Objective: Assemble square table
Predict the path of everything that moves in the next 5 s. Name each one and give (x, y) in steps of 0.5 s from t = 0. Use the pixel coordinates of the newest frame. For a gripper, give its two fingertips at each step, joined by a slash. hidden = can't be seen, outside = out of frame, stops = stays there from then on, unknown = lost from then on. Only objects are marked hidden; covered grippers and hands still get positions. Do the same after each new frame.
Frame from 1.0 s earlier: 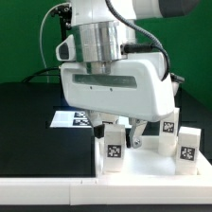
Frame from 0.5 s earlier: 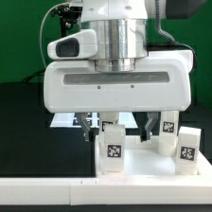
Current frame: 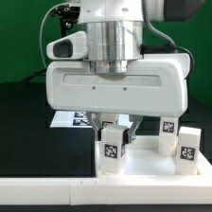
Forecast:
gripper: (105, 141)/(126, 142) (112, 140)/(120, 145) (111, 139)/(118, 146) (96, 139)/(127, 146) (94, 141)/(138, 143) (104, 141)/(121, 144) (110, 140)/(111, 146) (111, 139)/(115, 147) (105, 138)/(134, 146) (95, 141)/(139, 143) (105, 142)/(122, 145)

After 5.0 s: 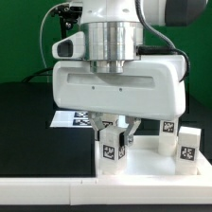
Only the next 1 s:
gripper: (105, 142)/(122, 145) (111, 140)/(117, 146) (115, 140)/(111, 146)

